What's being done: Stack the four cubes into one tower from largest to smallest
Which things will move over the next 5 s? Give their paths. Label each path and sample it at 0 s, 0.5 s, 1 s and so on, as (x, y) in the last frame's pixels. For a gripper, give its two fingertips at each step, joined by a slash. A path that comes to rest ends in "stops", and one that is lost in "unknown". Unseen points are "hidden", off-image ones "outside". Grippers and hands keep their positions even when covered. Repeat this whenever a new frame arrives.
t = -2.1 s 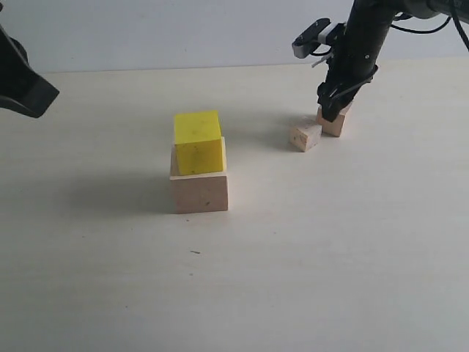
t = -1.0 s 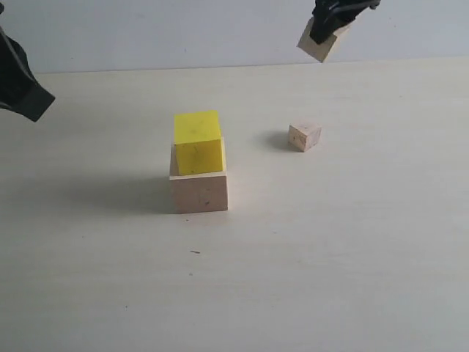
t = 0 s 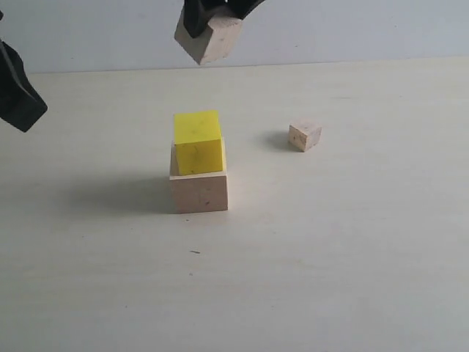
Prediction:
medium wooden cube: (208, 35) (189, 61) (194, 64) (209, 55) (209, 66) (199, 86) (193, 88) (195, 100) (195, 104) (194, 111) (194, 111)
robot's right gripper: (189, 30)/(229, 20) (164, 63)/(211, 62) (164, 61)/(208, 49) (200, 54)/(234, 28) (188, 80)/(213, 51) (197, 99)/(201, 63) (190, 102)/(193, 66) (193, 114)/(196, 79) (193, 114)/(196, 79) (192, 118)/(196, 75) (260, 29)/(272, 6)

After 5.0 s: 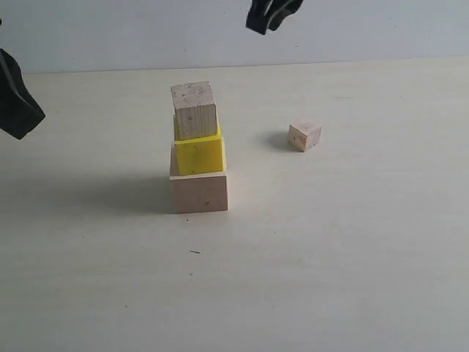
small wooden cube: (305, 135) (305, 135) (305, 135) (305, 135) (305, 135) (306, 135) (309, 136) (326, 78) (327, 13) (302, 8) (273, 19)
robot's left gripper: (30, 119)/(30, 119) (30, 119)/(30, 119) (29, 120)/(29, 121) (28, 121)/(29, 121) (28, 121)/(29, 121) (28, 121)/(29, 121) (28, 121)/(29, 121) (29, 120)/(29, 121) (42, 110)/(43, 110) (62, 93)/(62, 94) (63, 91)/(64, 92)
robot's right gripper: (260, 29)/(272, 6) (303, 82)/(329, 63) (290, 130)/(315, 114) (293, 129)/(318, 114) (290, 134)/(316, 121) (290, 144)/(315, 131) (295, 143)/(313, 133) (307, 85)/(326, 80) (317, 20)/(328, 21) (286, 5)/outside (240, 31)/(247, 16)

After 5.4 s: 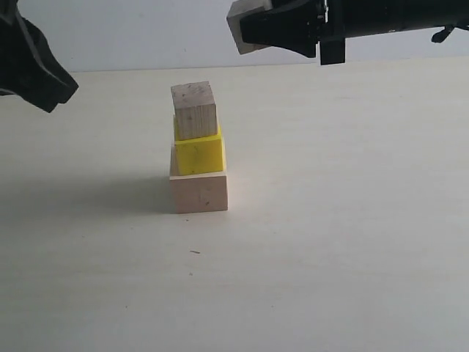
small wooden cube: (249, 27) (221, 58) (211, 46) (201, 41) (190, 45) (183, 43) (181, 32) (177, 12) hidden hidden hidden
robot's left gripper: (66, 90)/(67, 91) (70, 133)/(70, 134) (74, 129)/(74, 130) (78, 124)/(78, 124) (79, 123)/(80, 123) (79, 129)/(79, 129) (78, 144)/(78, 144) stops
robot's right gripper: (240, 29)/(246, 10) (204, 78)/(208, 55) (195, 38)/(200, 15) (196, 65)/(198, 42) (174, 55)/(178, 32) (173, 56)/(178, 33) (171, 42)/(177, 19) (167, 15)/outside outside outside outside

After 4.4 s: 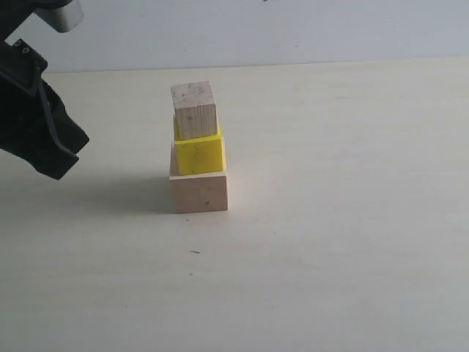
small wooden cube: hidden hidden hidden hidden hidden (136, 0) (165, 0) (216, 18) (210, 17) (206, 16) (187, 54)
robot's right gripper: outside outside outside outside outside outside (136, 10)/outside (216, 14)/outside (204, 14)/outside (196, 5)/outside (177, 66)/(183, 47)

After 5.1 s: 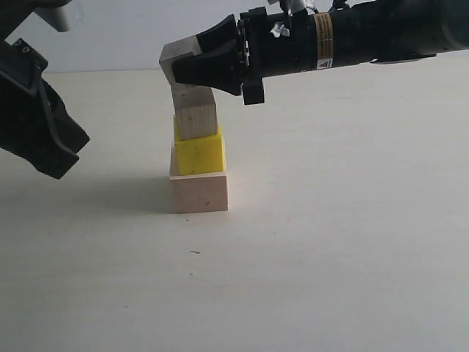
small wooden cube: (182, 64) (183, 70) (185, 75) (184, 73) (185, 77) (191, 83) stops
robot's left gripper: (78, 142)/(79, 143) (78, 142)/(79, 143) (78, 142)/(79, 143) (78, 142)/(79, 143) (78, 142)/(79, 143) (78, 142)/(79, 143) (78, 142)/(79, 143) (78, 142)/(79, 143) (87, 133)/(87, 133) (90, 152)/(90, 152) (119, 136)/(119, 137)
robot's right gripper: (173, 69)/(178, 49) (172, 71)/(178, 52) (174, 82)/(178, 62) (174, 80)/(178, 60) (175, 86)/(178, 65) (177, 98)/(180, 69) (174, 70)/(179, 41) (177, 7)/outside outside outside outside

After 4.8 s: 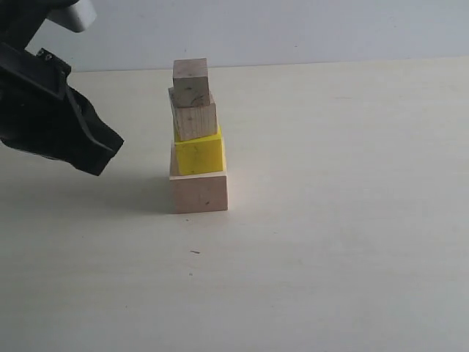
robot's left gripper: (114, 148)/(114, 149) (123, 123)/(124, 124) (149, 69)/(149, 69) (160, 64)/(160, 64) (161, 64)/(161, 64) (161, 71)/(162, 71) (160, 64)/(161, 64) (155, 38)/(156, 38) (112, 91)/(112, 91) (106, 118)/(107, 118) (111, 115)/(111, 115)
robot's right gripper: outside (397, 128)/(397, 127) outside outside outside outside outside outside (358, 0)/(359, 0) (337, 28)/(338, 28) (333, 75)/(334, 75)

